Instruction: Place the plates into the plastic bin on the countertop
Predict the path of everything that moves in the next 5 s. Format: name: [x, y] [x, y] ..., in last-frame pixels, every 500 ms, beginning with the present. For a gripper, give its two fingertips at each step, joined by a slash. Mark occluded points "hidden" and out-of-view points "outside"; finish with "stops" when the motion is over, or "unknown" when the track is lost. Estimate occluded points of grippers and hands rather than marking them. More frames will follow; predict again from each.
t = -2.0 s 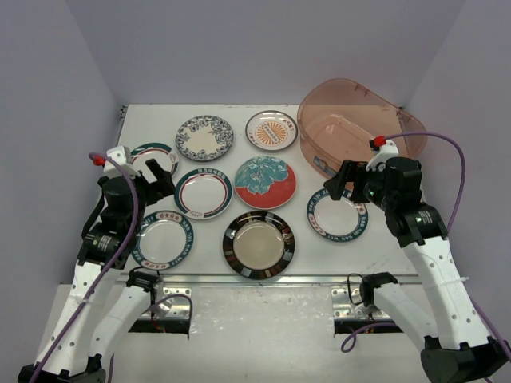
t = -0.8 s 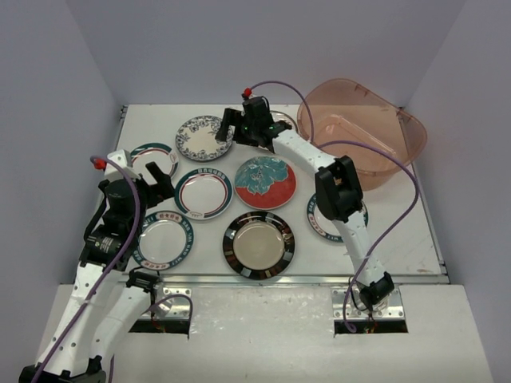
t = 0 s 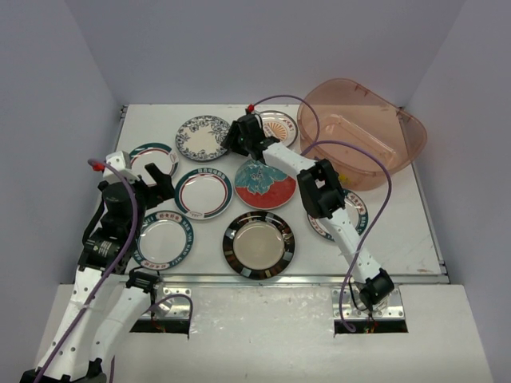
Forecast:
blue floral plate: [204, 138] [201, 137] [204, 139] [227, 115] [234, 78] [321, 96] [342, 121] [347, 136] [340, 141] stops
robot's left gripper: [138, 186]/[168, 177] [139, 185]/[169, 177] [139, 185]/[169, 177] [139, 185]/[169, 177] [139, 185]/[169, 177] [140, 185]/[170, 177] [141, 185]/[171, 177] [142, 186]/[172, 178] [143, 186]/[173, 178] [151, 187]/[181, 180] [200, 157]/[225, 152]
robot's right gripper: [223, 143]/[233, 147] [224, 144]/[226, 145] [227, 143]/[227, 143] [249, 125]/[249, 125] [262, 88]/[262, 88] [336, 107]/[336, 107] [363, 133]/[363, 133] [366, 148]/[366, 148] [361, 143]/[362, 149] [357, 106]/[360, 131] [302, 110]/[321, 117]

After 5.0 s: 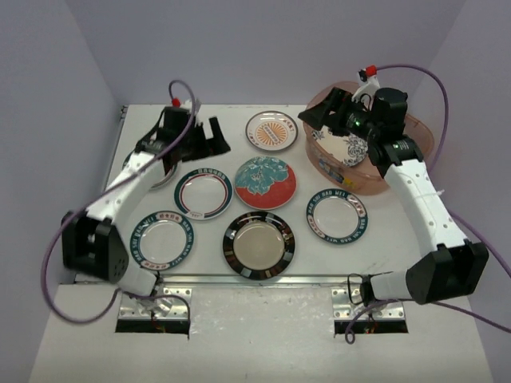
red and teal flower plate: [265, 183] [265, 183] [265, 183] [266, 184] [269, 183] [262, 169] [267, 166] [308, 142] [335, 136] [345, 136] [343, 137]
robot's left gripper: [204, 151]/[228, 147] [234, 157]/[250, 158] [242, 171]/[247, 172] [240, 177]/[242, 177] [245, 171]/[245, 171] [230, 160]/[230, 160] [235, 159]/[235, 159] [202, 134]/[219, 127] [180, 156]/[205, 154] [181, 183]/[206, 185] [184, 188]/[208, 190]
robot's right gripper: [302, 115]/[320, 121] [302, 189]/[317, 181] [301, 194]/[313, 185] [299, 195]/[312, 187] [299, 190]/[313, 185] [299, 173]/[315, 177] [297, 160]/[297, 160] [326, 149]/[326, 149] [366, 154]/[366, 154] [356, 148]/[356, 148] [352, 147]/[353, 153]

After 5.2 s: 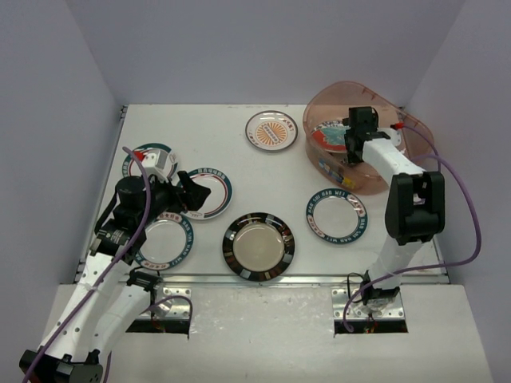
dark-rimmed beige plate: [259, 247] [259, 247] [259, 247] [259, 247] [262, 247] [264, 246] [263, 231] [263, 213] [263, 207] [290, 155] [328, 145]
robot's left gripper: [184, 188]/[208, 190] [184, 188]/[209, 190] [188, 196]/[212, 194] [215, 226]/[237, 225] [226, 243]/[234, 243] [236, 241]/[237, 241] [223, 210]/[224, 210] [233, 200]/[234, 200] [230, 186]/[236, 183] [162, 155]/[186, 148] [174, 186]/[200, 185]
robot's right gripper: [350, 126]/[354, 151] [347, 135]/[351, 159] [338, 123]/[349, 146] [298, 125]/[320, 124] [291, 192]/[306, 186] [287, 197]/[300, 190] [288, 197]/[297, 194] [290, 199]/[291, 198] [291, 192]/[291, 192] [319, 156]/[319, 156] [370, 148]/[370, 148]

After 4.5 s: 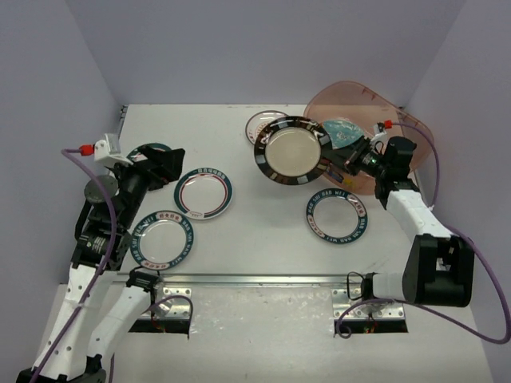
dark-rimmed beige plate: [293, 151] [330, 144] [355, 134] [348, 134] [343, 139] stops
white plate with green lettered rim: [337, 215] [337, 215] [337, 215] [337, 215] [337, 215] [337, 215] [337, 215] [338, 217] [331, 220] [283, 201] [265, 185]
robot's left gripper: [159, 157]/[184, 150] [175, 186]/[201, 186] [183, 189]/[207, 193] [183, 188]/[208, 193] [184, 190]/[209, 194] [193, 195]/[218, 197] [266, 209]/[285, 209] [305, 210]/[316, 209] [312, 213]/[312, 213] [231, 180]/[231, 180] [237, 190]/[238, 190]
robot's right gripper: [322, 154]/[322, 154] [372, 150]/[372, 150] [366, 143]/[366, 143] [359, 141]/[359, 144] [347, 126]/[355, 150] [342, 127]/[353, 150] [323, 125]/[345, 132] [321, 167]/[343, 167] [316, 173]/[337, 171] [299, 181]/[313, 180] [291, 189]/[291, 189]

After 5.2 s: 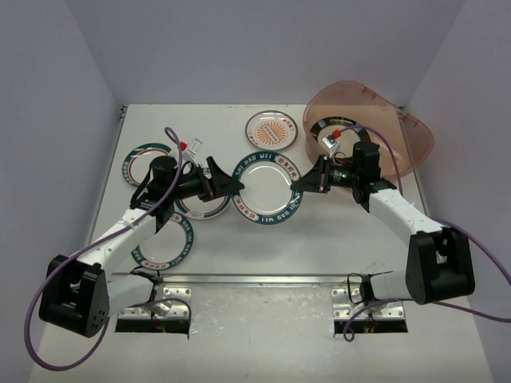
white plate with green lettered rim: [267, 188] [349, 130] [347, 130] [343, 134] [341, 139] stops
orange sunburst plate: [271, 131] [271, 131] [271, 131] [271, 131] [271, 131] [271, 131] [271, 131] [270, 139] [270, 150] [286, 190] [285, 185]
robot's left gripper: [231, 189]/[243, 186] [178, 167]/[204, 168] [184, 186]/[209, 188] [184, 187]/[209, 187] [210, 187]/[230, 179] [234, 130]/[254, 123] [240, 133]/[252, 125] [258, 135]/[258, 135] [234, 139]/[234, 139] [258, 186]/[258, 186] [257, 185]/[257, 185]
robot's right gripper: [292, 186]/[292, 186] [356, 150]/[356, 150] [356, 132]/[356, 132] [353, 121]/[357, 147] [336, 118]/[346, 143] [318, 143]/[331, 151] [318, 164]/[331, 169] [318, 168]/[330, 173] [316, 165]/[326, 173] [297, 170]/[311, 175] [305, 172]/[322, 174]

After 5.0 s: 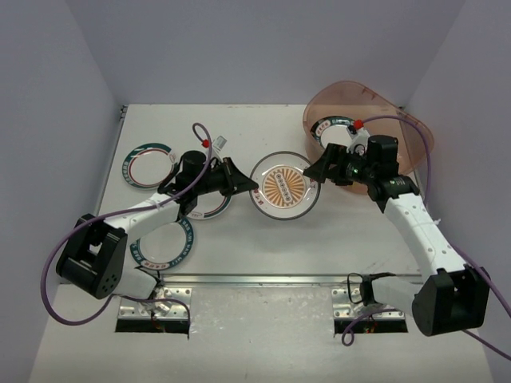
orange sunburst plate: [285, 185] [283, 184] [327, 148] [346, 125] [343, 135] stops
white plate with green and red rim: [203, 194] [203, 194] [203, 194] [203, 194] [203, 194] [203, 194] [203, 194] [203, 194] [205, 196] [209, 181] [312, 123]
robot's left gripper: [257, 185]/[257, 185] [252, 184]/[263, 181] [199, 161]/[222, 157] [195, 184]/[220, 182] [191, 197]/[217, 195] [155, 180]/[186, 174] [143, 186]/[173, 177] [129, 182]/[159, 169] [136, 182]/[166, 172] stops
robot's right gripper: [305, 172]/[322, 174] [304, 179]/[304, 179] [358, 158]/[358, 158] [358, 139]/[358, 139] [355, 119]/[358, 145] [341, 126]/[350, 151] [310, 113]/[325, 131] [231, 180]/[246, 182] [222, 189]/[228, 192] [235, 189]/[235, 189] [341, 117]/[341, 117]

